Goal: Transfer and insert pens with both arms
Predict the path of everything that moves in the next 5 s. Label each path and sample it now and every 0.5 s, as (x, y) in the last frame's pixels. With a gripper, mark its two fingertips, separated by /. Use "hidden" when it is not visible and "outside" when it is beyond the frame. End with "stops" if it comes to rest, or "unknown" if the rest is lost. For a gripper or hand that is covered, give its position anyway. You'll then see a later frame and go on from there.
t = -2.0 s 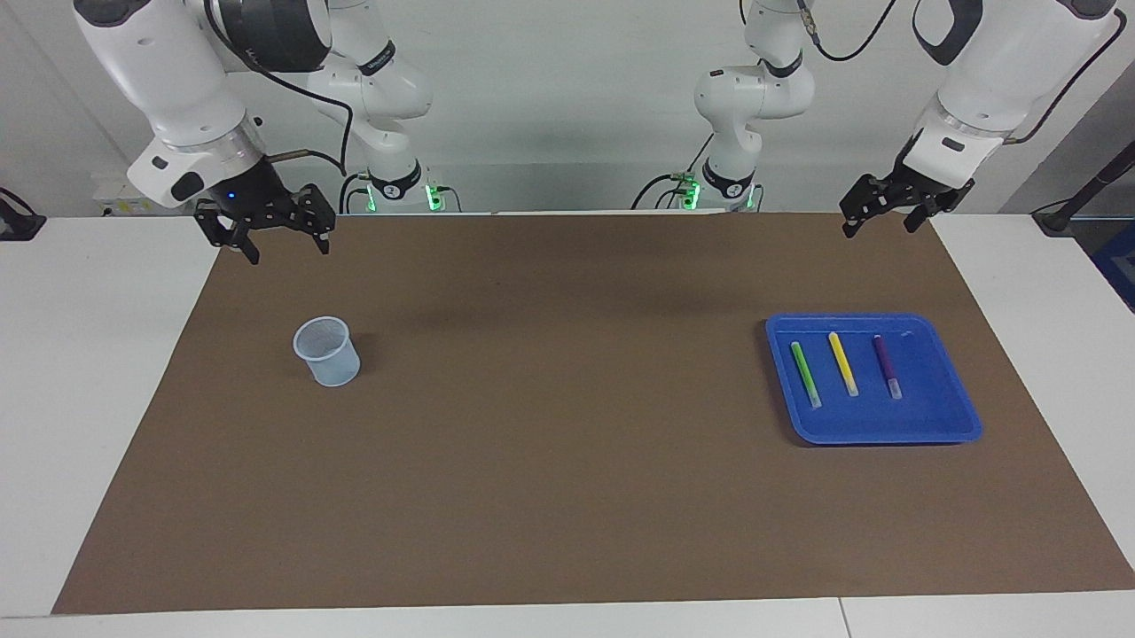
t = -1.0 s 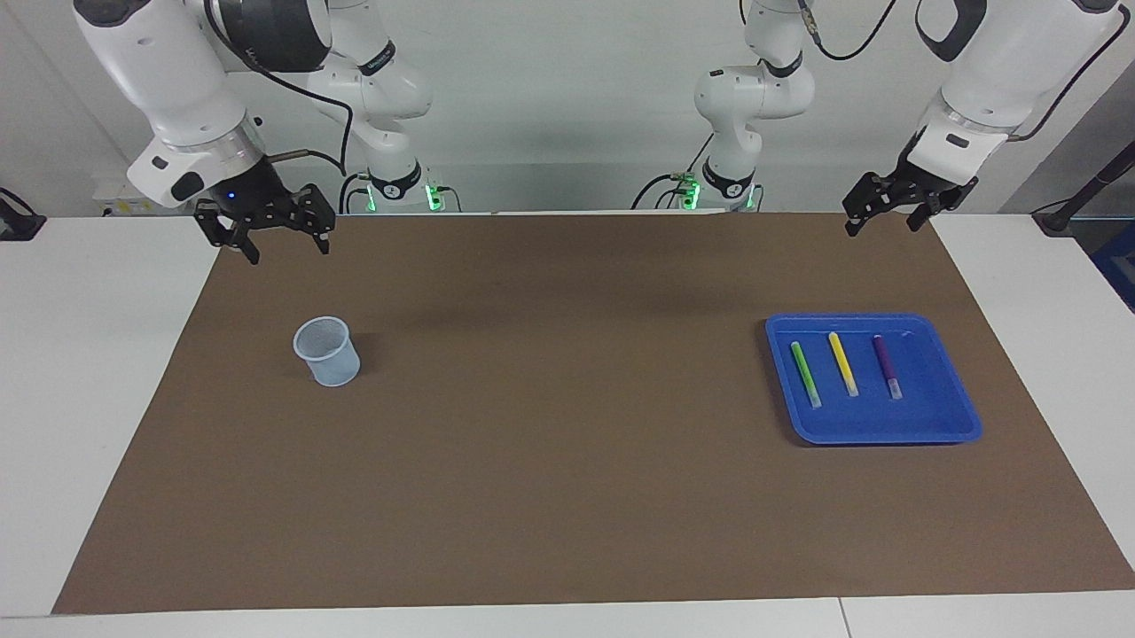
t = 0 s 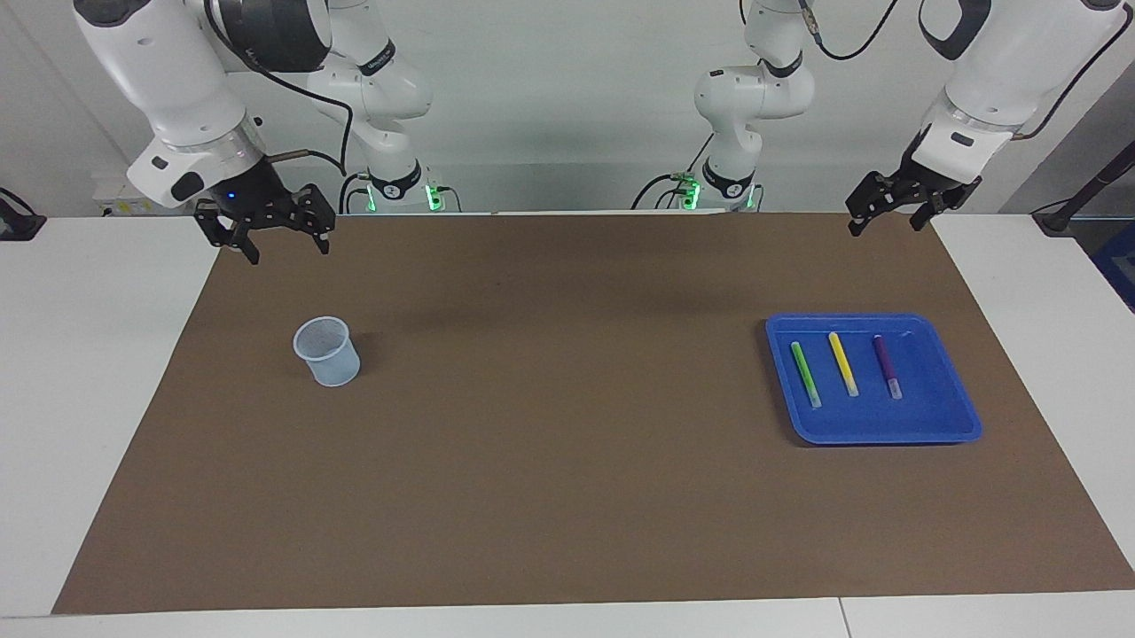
robot's left gripper: (857, 230)/(914, 224) (868, 235)/(925, 228) (865, 255)/(919, 248) (845, 289)/(897, 282) (827, 320)/(876, 313) (808, 355)/(854, 348) (797, 372)/(841, 366) (792, 372)/(828, 367) (790, 376)/(829, 370) (795, 379)/(820, 376) (802, 379)/(810, 378)
robot's right gripper: (258, 259)/(323, 250) (258, 259)/(323, 250) (258, 259)/(323, 250) (258, 259)/(323, 250) (258, 259)/(323, 250) (258, 259)/(323, 250) (258, 259)/(323, 250) (258, 259)/(323, 250) (263, 249)/(327, 240) (318, 251)/(379, 235) (396, 271)/(451, 253)

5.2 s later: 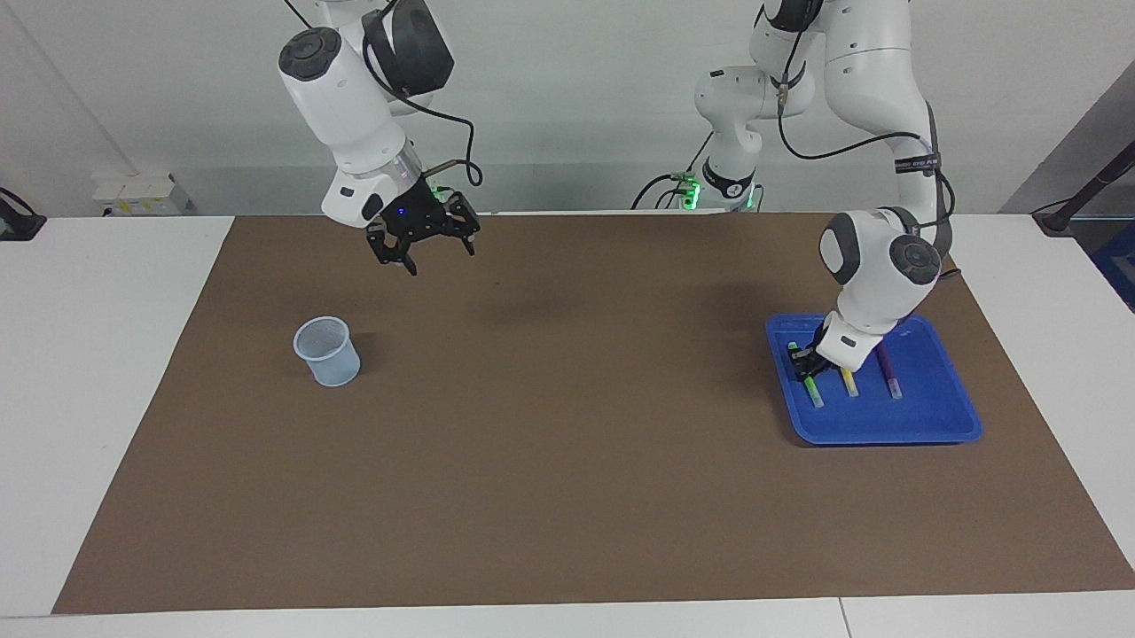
green pen: (807, 374) (818, 368) (829, 344) (822, 310) (791, 285) (754, 266) (735, 256) (724, 253) (719, 253) stops
robot's left gripper: (802, 379)/(810, 378) (813, 374)/(821, 373) (829, 348)/(836, 345) (821, 316)/(825, 310) (792, 292)/(792, 285) (750, 275)/(749, 267) (735, 263)/(734, 256) (721, 262)/(720, 255) stops
robot's right gripper: (419, 271)/(472, 252) (451, 276)/(502, 259) (512, 296)/(560, 277) (568, 279)/(612, 267) (598, 264)/(636, 258) (612, 258)/(649, 253) (638, 246)/(672, 240) (659, 235)/(693, 228) (679, 227)/(714, 217) (689, 229)/(715, 221) (696, 237)/(715, 232)

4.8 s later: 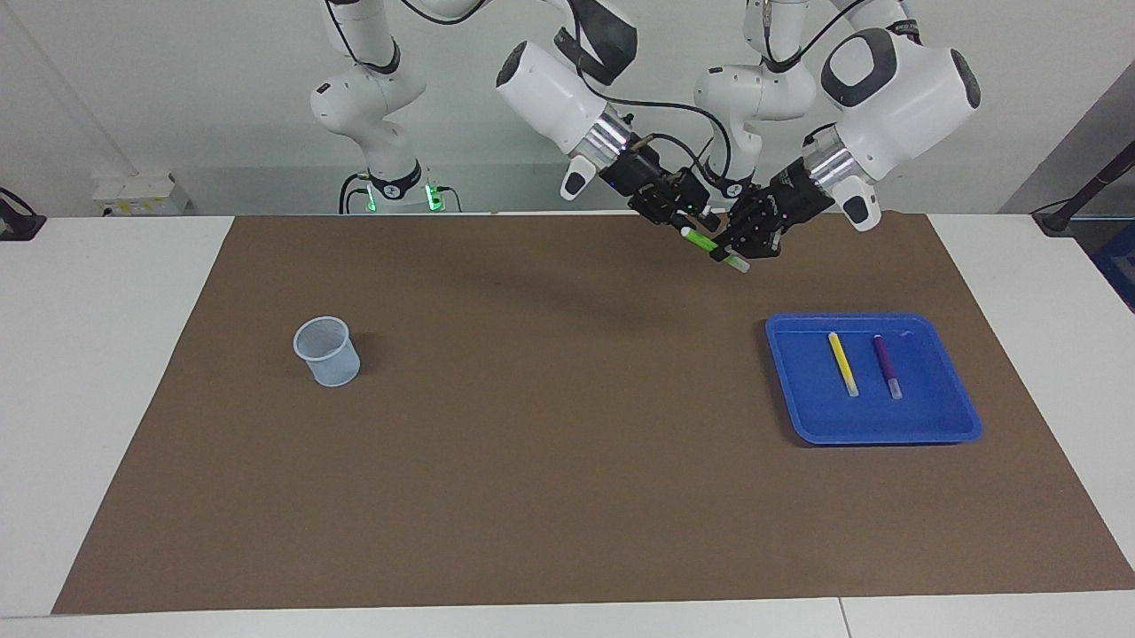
green pen: (715, 250) (715, 250) (715, 248) (716, 246) (716, 247) (715, 249) (673, 261) (594, 267) (418, 264) (344, 293) (312, 314)
robot's left gripper: (715, 258)/(714, 250) (715, 257)/(714, 250) (716, 256)/(714, 248) (716, 256)/(715, 248) (717, 256)/(715, 248) (717, 258)/(715, 246) (729, 268)/(720, 230) (752, 264)/(762, 239) (803, 260)/(832, 248) (820, 255)/(848, 241) (825, 258)/(853, 243)
robot's right gripper: (695, 234)/(717, 227) (691, 243)/(710, 238) (692, 243)/(710, 239) (699, 243)/(707, 240) (699, 243)/(707, 241) (697, 245)/(705, 243) (684, 254)/(693, 251) (593, 271)/(604, 268) (410, 271)/(421, 266) (341, 299)/(351, 292) (315, 319)/(324, 312)

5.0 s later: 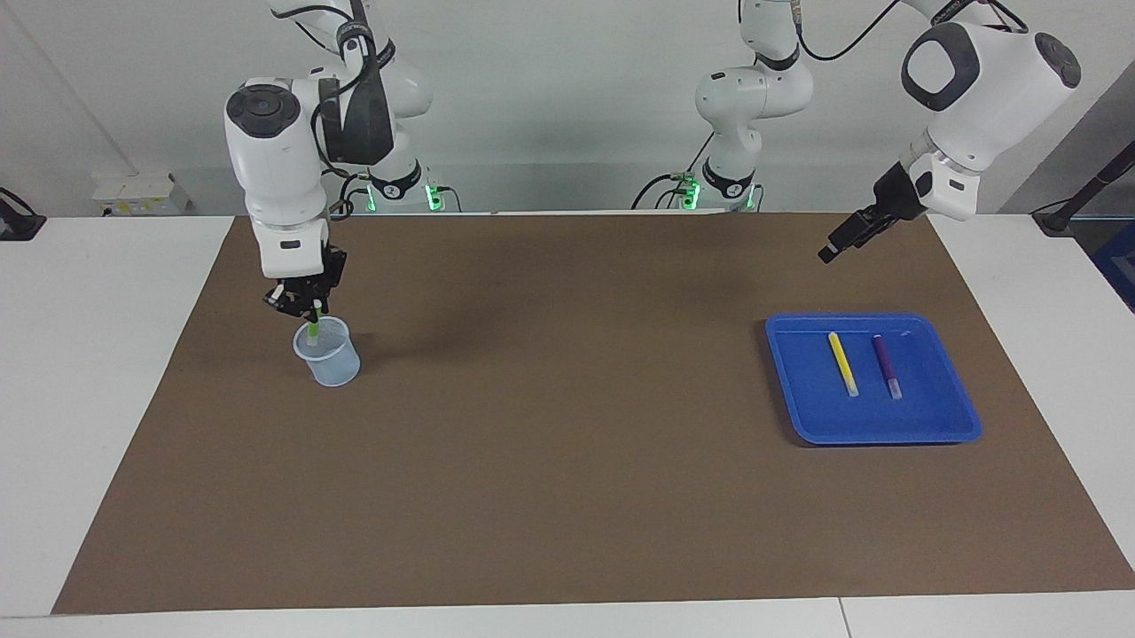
green pen: (310, 315) (318, 325) (324, 352) (326, 362) stops
yellow pen: (842, 363) (842, 363) (842, 363) (842, 363) (842, 363) (842, 363) (849, 363) (849, 362) (847, 349) (845, 321) (826, 299)
robot's left gripper: (827, 259)/(856, 245) (842, 293)/(886, 288) (843, 337)/(884, 334) (843, 363)/(885, 362) (841, 377)/(881, 377) (839, 381)/(871, 381) (852, 380)/(863, 380) (852, 379)/(860, 379) (854, 369)/(861, 368) (857, 341)/(864, 337) (839, 319)/(841, 314)
robot's right gripper: (312, 320)/(321, 312) (320, 318)/(329, 311) (307, 319)/(324, 308) (295, 324)/(344, 294) (358, 309)/(407, 285) (444, 289)/(491, 276) (514, 272)/(559, 269) (537, 269)/(577, 269) stops

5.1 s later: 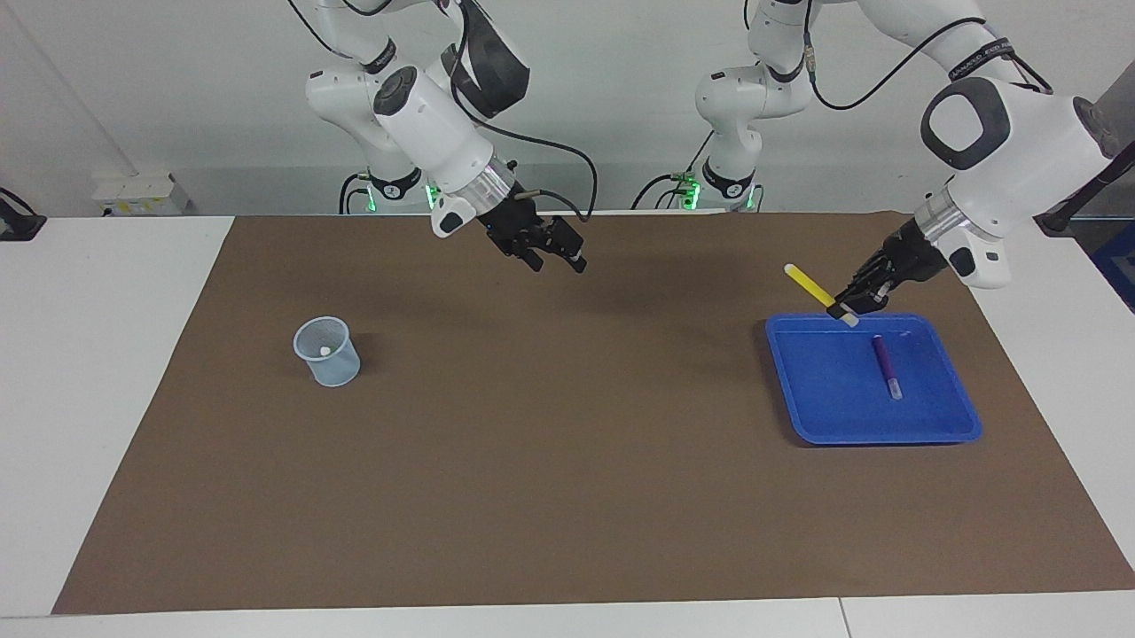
yellow pen: (821, 294) (793, 266) (746, 244) (705, 240) (703, 231) (701, 227) (701, 227) (701, 227) (702, 227) (702, 227) (669, 240)
robot's left gripper: (834, 314)/(836, 308) (811, 283)/(809, 276) (754, 262)/(752, 254) (721, 258)/(718, 251) (720, 247)/(717, 240) (714, 244)/(712, 237) (715, 243)/(713, 236) (718, 244)/(715, 237) (718, 244)/(715, 237) (724, 251)/(715, 226) (763, 259)/(747, 224)
robot's right gripper: (542, 268)/(582, 269) (548, 265)/(587, 266) (605, 231)/(644, 220) (656, 203)/(695, 185) (670, 227)/(704, 212) (687, 228)/(712, 217) (691, 232)/(708, 225) (695, 234)/(702, 231) (695, 235)/(702, 231) (694, 235)/(701, 232) (666, 250)/(675, 246)

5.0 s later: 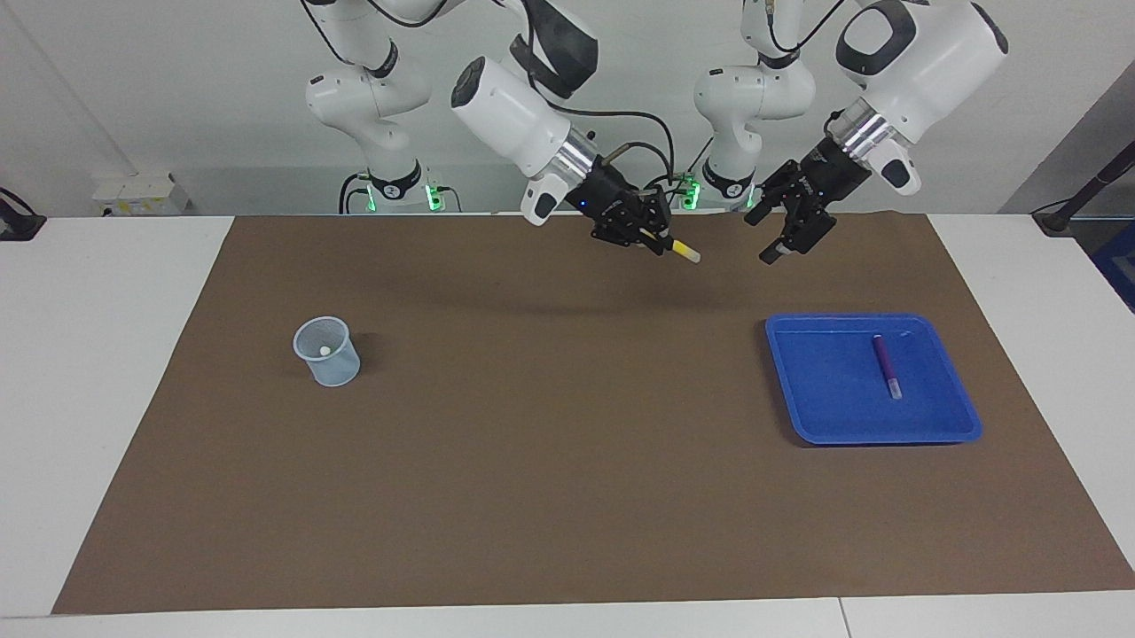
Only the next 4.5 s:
yellow pen: (667, 241) (563, 250) (430, 267) (347, 283) (324, 301) (325, 318) (330, 328) (330, 342) stops
robot's left gripper: (767, 259)/(752, 224) (815, 247)/(827, 226) (857, 246)/(893, 237) (872, 292)/(914, 285) (883, 331)/(924, 327) (891, 362)/(935, 361) (885, 378)/(927, 377) (885, 384)/(918, 383) (895, 386)/(903, 385) (892, 382)/(900, 382)
robot's right gripper: (661, 251)/(670, 247) (569, 264)/(579, 261) (430, 283)/(439, 278) (350, 299)/(359, 293) (325, 321)/(333, 314) (327, 328)/(335, 321) (325, 328)/(337, 318) (307, 337)/(351, 302) (354, 327)/(401, 296) (383, 317)/(431, 292)

